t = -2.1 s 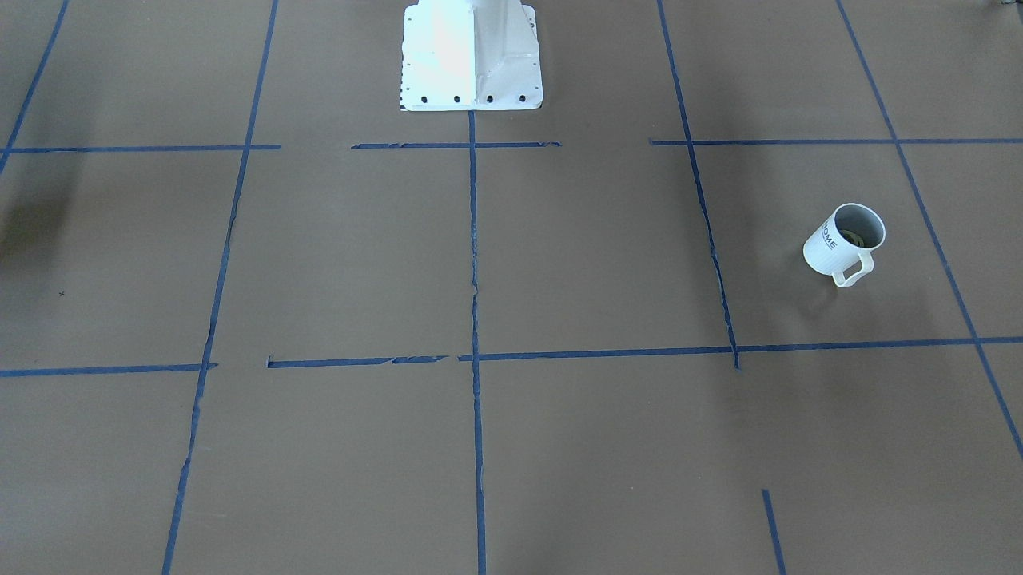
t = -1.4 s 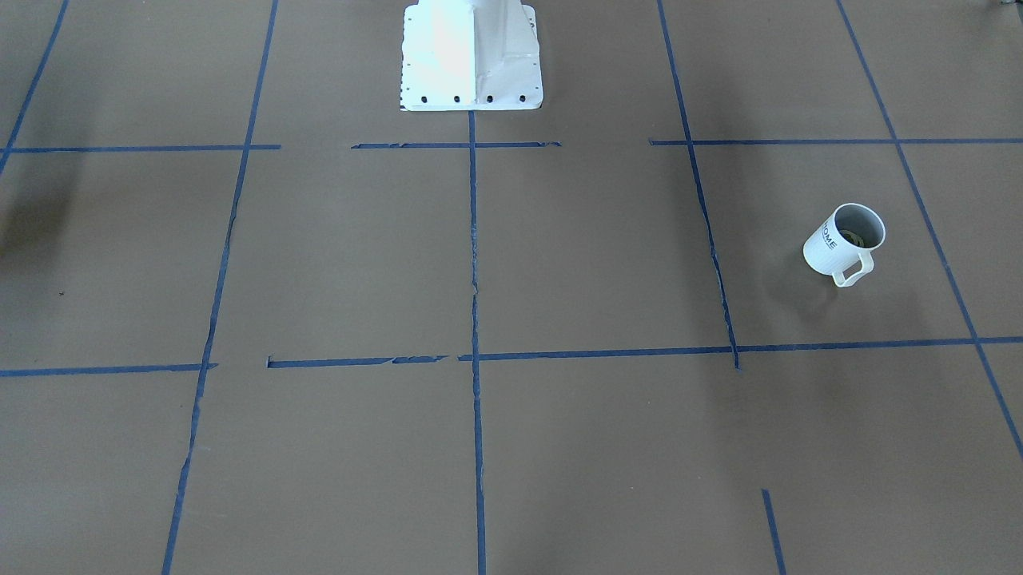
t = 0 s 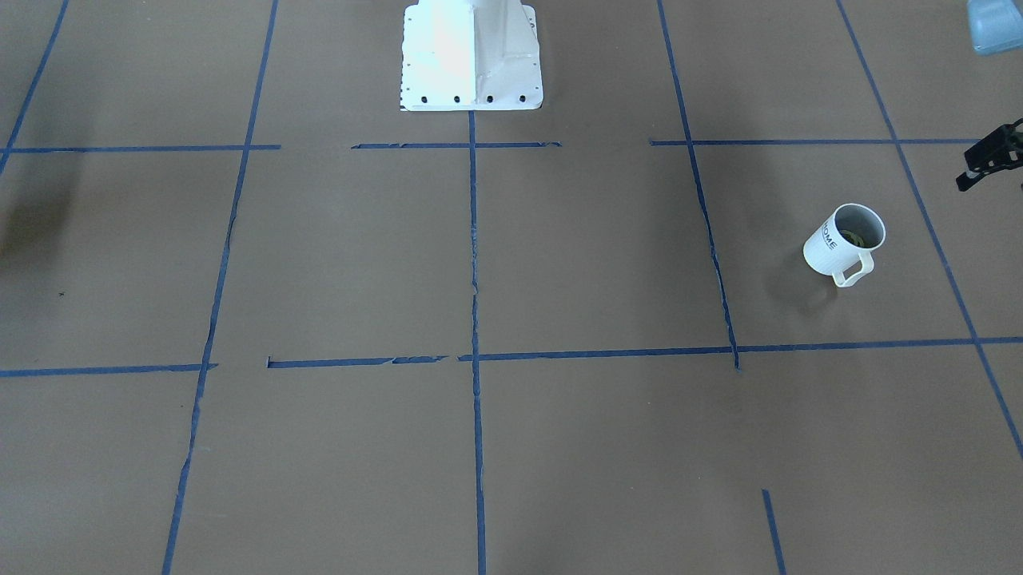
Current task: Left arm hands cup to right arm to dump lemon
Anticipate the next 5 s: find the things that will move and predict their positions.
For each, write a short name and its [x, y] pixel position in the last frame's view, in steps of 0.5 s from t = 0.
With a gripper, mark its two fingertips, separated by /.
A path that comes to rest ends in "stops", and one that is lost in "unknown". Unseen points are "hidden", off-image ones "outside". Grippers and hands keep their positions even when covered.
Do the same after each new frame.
white mug: [844, 243] [844, 243] [844, 243] [844, 243] [844, 243] [846, 241] [839, 241] [798, 245] [756, 250] [696, 250] [652, 250]
yellow-green lemon: [850, 241] [850, 241] [850, 241] [850, 241] [850, 241] hidden hidden hidden hidden [671, 249] [649, 251]
robot's left gripper: [1016, 191]/[957, 186] [948, 210]/[894, 210] [905, 221]/[852, 221] [898, 225]/[847, 226] [883, 228]/[853, 231] [874, 227]/[864, 228] [881, 229]/[879, 229] [867, 233]/[864, 233] [806, 229]/[803, 230] [717, 224]/[715, 225] [678, 226]/[676, 227]
robot's right gripper: outside outside outside outside outside outside outside outside [19, 233]/outside [183, 235]/[129, 286] [332, 242]/[277, 293]

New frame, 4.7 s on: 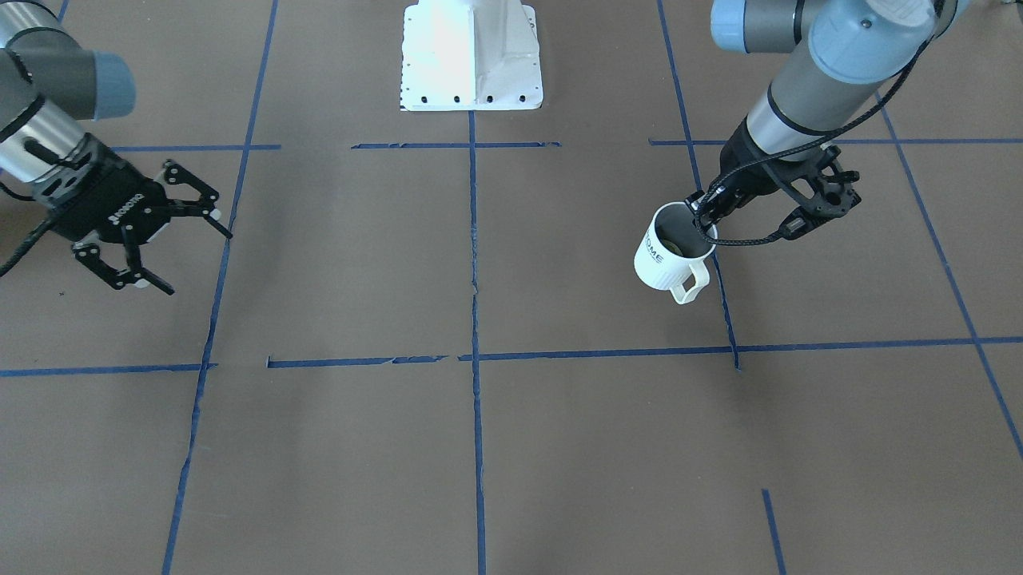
white mug: [675, 249] [641, 251] [600, 245] [557, 238] [532, 229] [507, 220] [482, 211] [476, 209] stops
yellow-green lemon: [671, 249] [638, 252] [596, 247] [552, 241] [527, 232] [502, 222] [477, 213] [471, 211] stops
robot's left gripper: [702, 226]/[700, 227] [667, 224]/[665, 226] [625, 220]/[623, 222] [578, 208]/[576, 210] [539, 192]/[537, 194] [519, 188]/[517, 189] [501, 184]/[499, 186] [494, 181]/[492, 182] [490, 181]/[488, 182] stops
robot's right gripper: [230, 238]/[177, 289] [375, 237]/[321, 284] [456, 205]/[404, 242] [486, 199]/[437, 234] [490, 198]/[441, 232] stops

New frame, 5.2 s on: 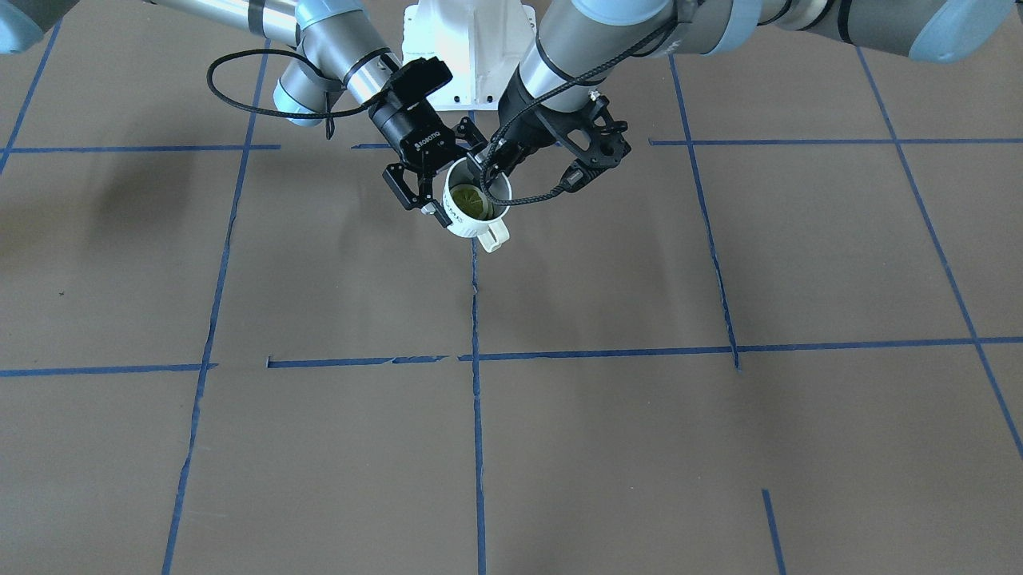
white mug: [476, 200] [470, 207] [465, 214] [393, 244] [270, 239] [132, 219] [26, 203] hidden hidden hidden hidden
yellow-green lemon: [470, 201] [464, 209] [458, 216] [392, 246] hidden hidden hidden hidden hidden hidden hidden
robot's left gripper: [498, 175]/[481, 186] [567, 179]/[518, 204] [633, 207]/[582, 227] [756, 232]/[698, 233] [884, 233]/[822, 226] [901, 230]/[839, 231] [873, 231]/[812, 234] [866, 229]/[804, 231] stops
robot's right gripper: [495, 192]/[453, 223] [494, 192]/[453, 223] [486, 204]/[443, 234] [426, 244]/[376, 270] [289, 236]/[230, 262] [145, 217]/[74, 238] [30, 193]/outside outside outside outside outside

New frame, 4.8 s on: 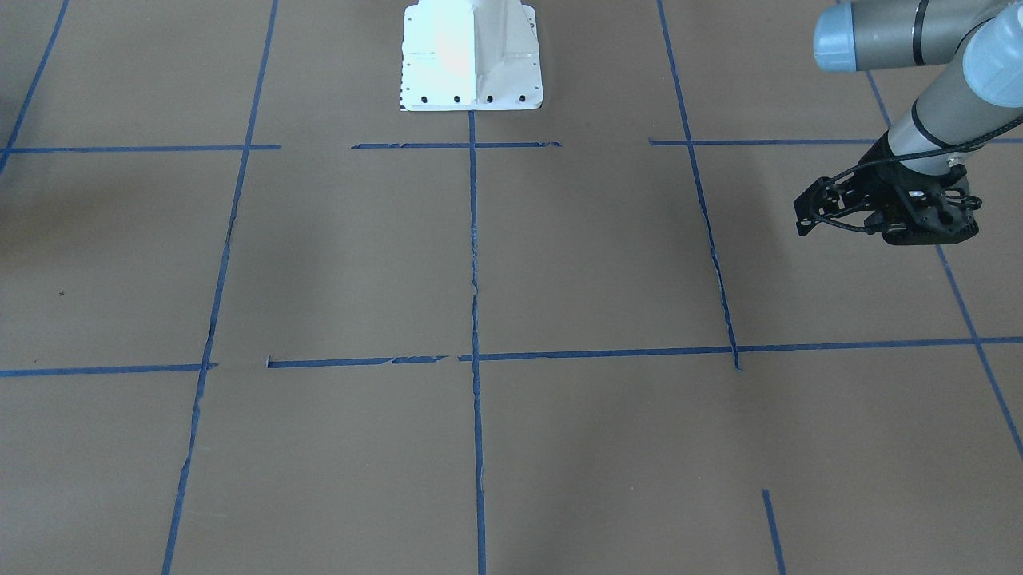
white mug: hidden hidden hidden hidden hidden hidden hidden hidden hidden [86, 284] [252, 308]
robot's left gripper: [864, 228]/[802, 230] [864, 228]/[802, 229] [863, 227]/[801, 228] [861, 226]/[798, 227] [860, 225]/[797, 225] [859, 224]/[797, 225] [859, 224]/[798, 225] [859, 223]/[798, 225] [846, 224]/[785, 225] [787, 226]/[726, 219] [729, 219]/[665, 216]
robot's right gripper: outside outside outside outside outside outside outside outside outside [102, 280]/[43, 318] [277, 308]/[222, 343]

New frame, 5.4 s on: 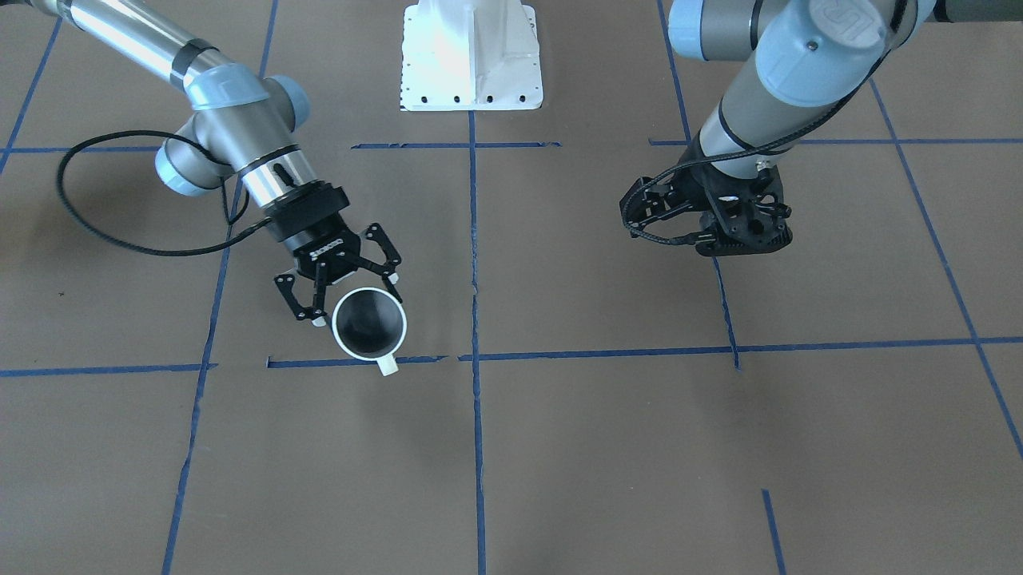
white mug: [369, 326] [420, 305] [470, 283] [495, 272] [496, 270] [497, 268] [498, 268] [498, 268] [499, 270] [501, 277] [503, 283]
robot's left gripper: [700, 226]/[635, 229] [645, 227]/[580, 238] [600, 223]/[539, 237] [558, 248]/[509, 262] [548, 253]/[508, 265] [538, 257]/[518, 263] [533, 258]/[521, 262] [532, 258]/[520, 262] [530, 259]/[523, 262] [529, 261]/[526, 261] [531, 273]/[528, 274]
robot's right gripper: [395, 306]/[342, 338] [487, 278]/[437, 300] [511, 274]/[461, 293] [516, 269]/[465, 287] [517, 266]/[467, 284] [517, 266]/[466, 284] [516, 267]/[466, 284] [517, 265]/[467, 283] [517, 265]/[468, 283] [515, 263]/[460, 283] [514, 263]/[459, 282]

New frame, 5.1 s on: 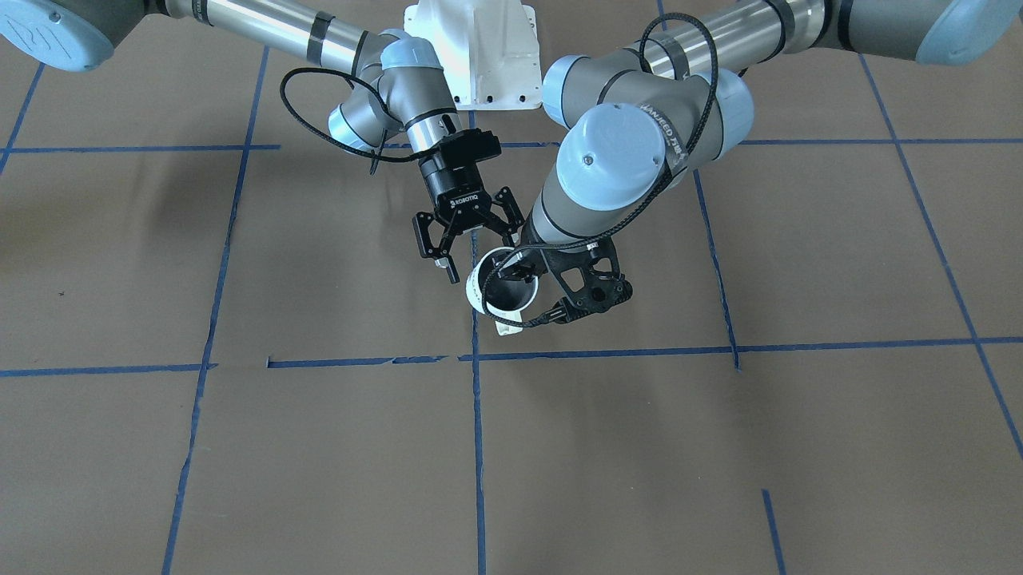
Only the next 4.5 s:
white mug: [504, 284] [596, 291] [688, 299] [755, 288] [798, 262] [842, 236] [855, 234] [841, 253] stops
robot's left gripper: [531, 277]/[528, 278] [566, 312]/[564, 313] [700, 316]/[697, 317] [828, 255]/[825, 255] [881, 214]/[878, 215] [894, 209]/[892, 209] [884, 232]/[881, 232] [871, 248]/[869, 248] [876, 252]/[871, 253] [907, 241]/[865, 238]
robot's right gripper: [514, 262]/[459, 282] [516, 259]/[461, 280] [524, 248]/[466, 270] [493, 296]/[432, 322] [384, 332]/[314, 360] [222, 342]/[148, 364] [119, 328]/[38, 354] [49, 301]/outside [37, 296]/outside [14, 287]/outside

